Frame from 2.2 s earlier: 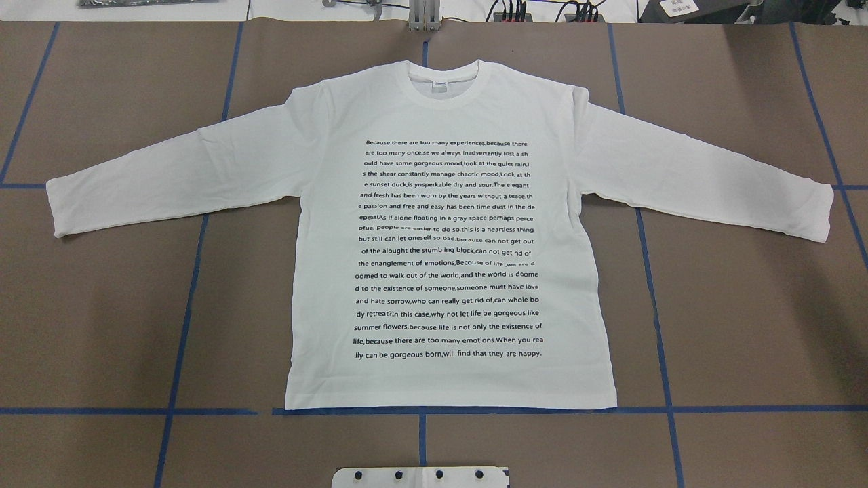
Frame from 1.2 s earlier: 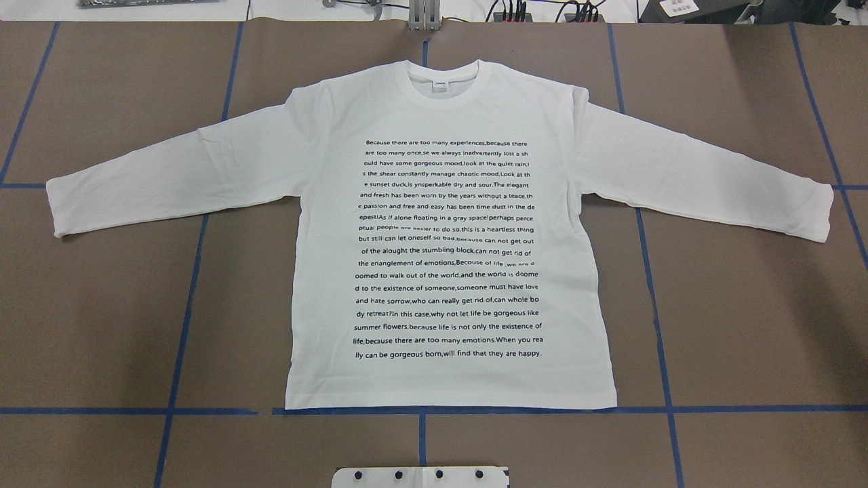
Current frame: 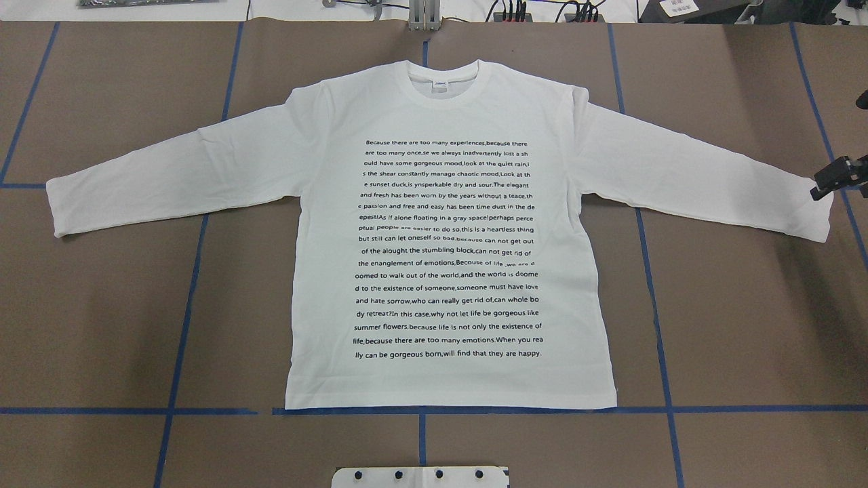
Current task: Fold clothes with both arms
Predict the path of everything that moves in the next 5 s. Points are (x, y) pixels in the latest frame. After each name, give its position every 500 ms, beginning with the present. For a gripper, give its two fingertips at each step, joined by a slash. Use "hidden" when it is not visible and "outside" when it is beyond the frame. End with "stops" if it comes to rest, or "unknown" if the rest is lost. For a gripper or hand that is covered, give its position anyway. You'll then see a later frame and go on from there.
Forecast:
robot's right gripper: (816, 197)/(862, 194) (809, 195)/(850, 193) (805, 189)/(844, 188) (813, 194)/(847, 193) (816, 191)/(851, 191) (815, 184)/(847, 185) (811, 180)/(841, 184) (815, 189)/(838, 192) (825, 191)/(826, 191) (807, 160)/(808, 161) (701, 130)/(702, 130)

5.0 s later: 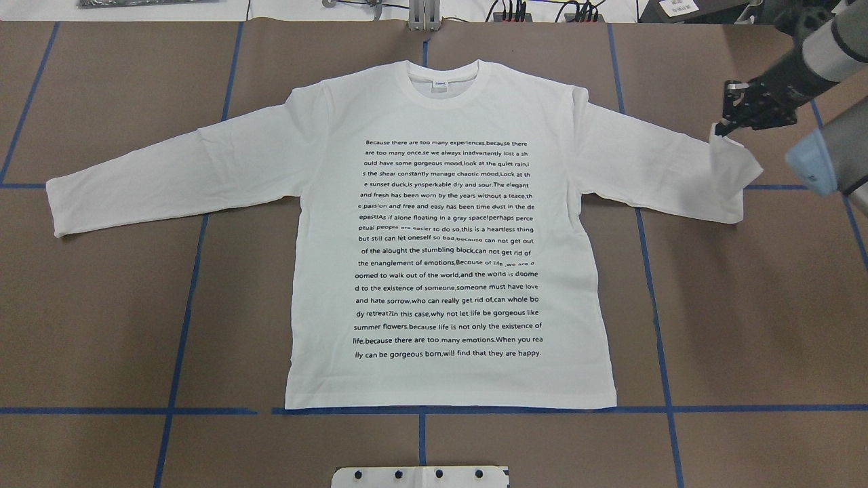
white long-sleeve printed shirt: (438, 225) (425, 225) (419, 227) (414, 229) stops
robot's left gripper: outside outside outside outside outside outside outside outside/(42, 162) (27, 183)/(67, 187) (39, 190)/(75, 194) (42, 192)/(73, 195)
robot's right gripper: (690, 129)/(691, 129) (539, 106)/(540, 106) (422, 116)/(423, 116) (359, 145)/(359, 146) (326, 158)/(327, 159) (316, 169)/(318, 170) (283, 153)/(320, 172) (305, 143)/(356, 172) (390, 138)/(439, 171) (408, 142)/(456, 175) (407, 144)/(455, 177)

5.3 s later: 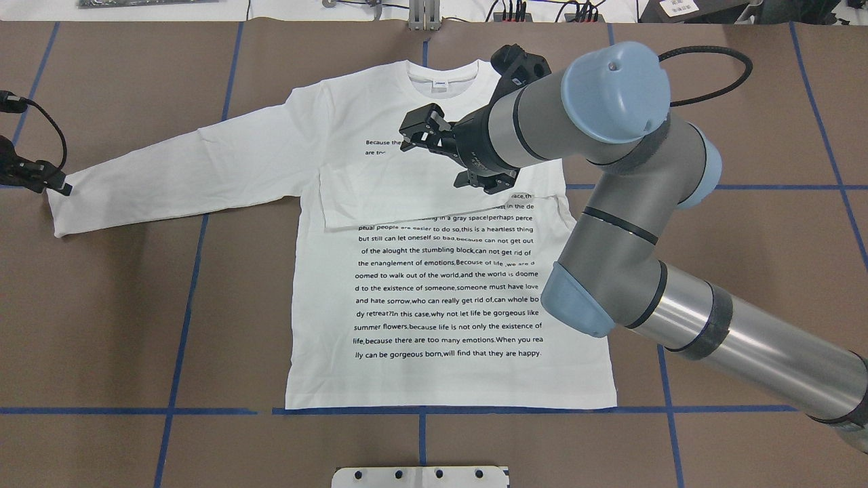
white long-sleeve printed shirt: (408, 232) (408, 232) (408, 232) (408, 232) (408, 232) (408, 232) (410, 232) (419, 234) (429, 237) (440, 241) (449, 244)
robot's left gripper: (41, 188)/(69, 192) (52, 188)/(52, 188) (42, 181)/(46, 181) (35, 181)/(60, 183) (44, 187)/(64, 189) (54, 190)/(55, 190) (84, 170)/(85, 170) (206, 133)/(207, 132) (402, 142)/(403, 141) (564, 173)/(565, 173) (590, 205)/(591, 205)
robot's right gripper: (406, 145)/(455, 178) (406, 149)/(454, 182) (406, 150)/(454, 183) (406, 150)/(454, 182) (407, 151)/(455, 183) (407, 152)/(455, 185) (416, 150)/(464, 183) (506, 140)/(552, 173) (630, 150)/(674, 176) (669, 160)/(713, 187) (679, 160)/(724, 187)

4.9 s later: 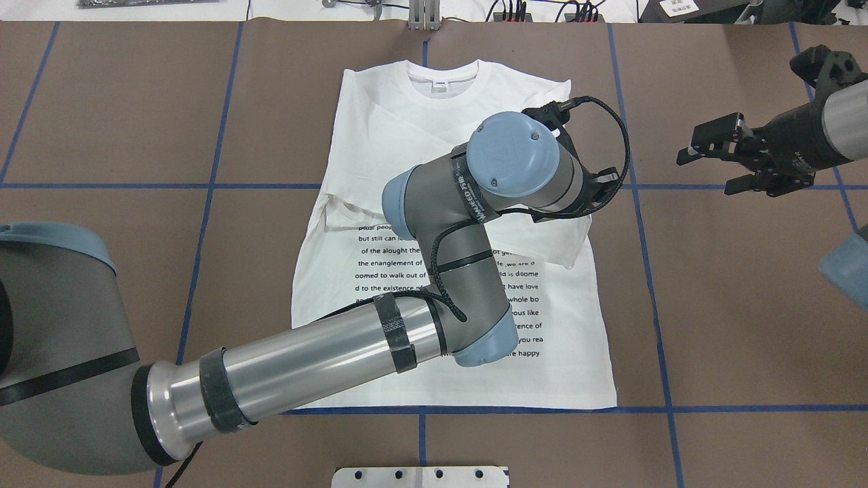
robot's left gripper: (589, 204)/(590, 204) (586, 202)/(599, 197) (539, 193)/(578, 176) (450, 175)/(487, 161) (419, 170)/(456, 157) (405, 174)/(442, 161) (392, 179)/(429, 166) (392, 179)/(428, 167) (391, 179)/(428, 166) (387, 181)/(423, 169) (385, 182)/(422, 170)
robot's right gripper: (679, 160)/(724, 187) (676, 158)/(721, 185) (629, 199)/(674, 226) (573, 296)/(614, 327) (584, 371)/(622, 400) (590, 387)/(626, 414) (589, 391)/(621, 415) (596, 396)/(610, 407) (597, 394)/(613, 406) (598, 395)/(622, 412) (598, 400)/(612, 410)

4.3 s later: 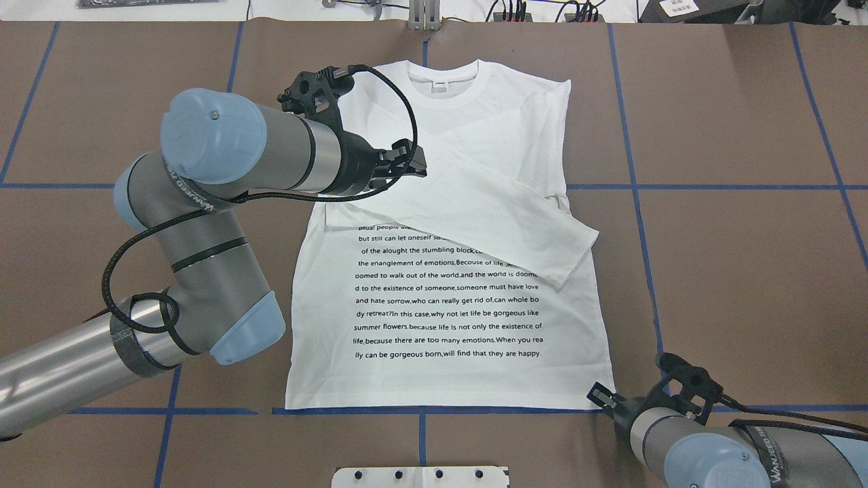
robot's left gripper: (388, 181)/(424, 168) (386, 182)/(422, 169) (382, 184)/(418, 171) (329, 242)/(365, 228) (281, 344)/(316, 325) (270, 399)/(305, 379) (272, 411)/(306, 392) (272, 412)/(303, 395) (281, 409)/(298, 400) (293, 401)/(293, 401) (293, 423)/(293, 423)
robot's right gripper: (598, 394)/(622, 410) (598, 398)/(615, 410) (603, 407)/(603, 407) (596, 410)/(597, 410) (594, 407)/(594, 408) (594, 405)/(595, 406) (594, 405)/(595, 406) (594, 405)/(594, 406) (594, 404)/(594, 404) (594, 403)/(594, 403) (587, 417)/(588, 418)

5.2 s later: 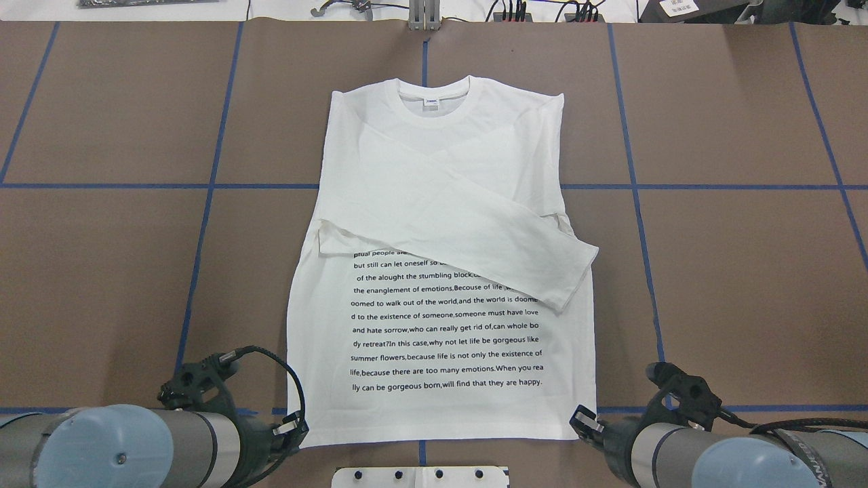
white long-sleeve printed shirt: (442, 270) (442, 279) (442, 253) (441, 217) (440, 206) (440, 194) (440, 185) (441, 180) (440, 176) stops
robot's left gripper: (293, 442)/(294, 442) (299, 446)/(299, 446) (293, 334)/(293, 334) (288, 232)/(288, 232) (296, 159)/(296, 159) (303, 137)/(303, 137) (303, 125)/(303, 125) (304, 117)/(305, 117) (296, 106)/(296, 106) (277, 94)/(288, 90) (273, 89)/(284, 85)
robot's right gripper: (585, 431)/(585, 432) (593, 420)/(593, 420) (593, 338)/(594, 338) (582, 251)/(582, 251) (594, 180)/(594, 180) (583, 134)/(583, 134) (581, 114)/(582, 114) (579, 106)/(579, 107) (576, 103)/(576, 103) (560, 90)/(586, 103) (569, 119)/(598, 134)

